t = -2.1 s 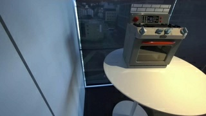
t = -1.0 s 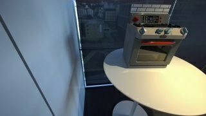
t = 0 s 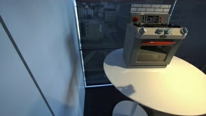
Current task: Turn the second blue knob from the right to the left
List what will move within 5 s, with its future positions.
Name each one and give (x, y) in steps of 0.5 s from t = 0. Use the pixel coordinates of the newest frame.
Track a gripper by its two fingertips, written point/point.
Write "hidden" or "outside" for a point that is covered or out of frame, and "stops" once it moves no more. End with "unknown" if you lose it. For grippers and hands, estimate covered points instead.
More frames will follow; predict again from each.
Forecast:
gripper: outside outside outside outside outside/(201, 0) outside/(193, 6) (204, 19)/(187, 12) (196, 24)/(181, 17) (189, 28)/(175, 21) (184, 30)/(172, 23) (184, 30)/(171, 23)

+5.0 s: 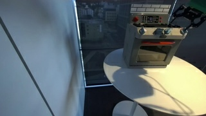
gripper: (184, 30)/(171, 23) (181, 31)/(169, 23) (178, 32)/(166, 25) (176, 32)/(165, 25) (174, 32)/(164, 24) (172, 32)/(162, 24) (170, 32)/(161, 26) (170, 32)/(162, 26) (169, 32)/(163, 28) (169, 31)/(165, 29) (169, 31)/(165, 29)

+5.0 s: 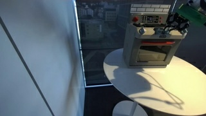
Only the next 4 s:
gripper: (169, 31)/(165, 29) (169, 31)/(165, 29) (169, 31)/(165, 29) (170, 31)/(166, 29) (170, 30)/(166, 29) (185, 25)/(171, 22) (195, 26)/(178, 23) outside/(192, 23) outside

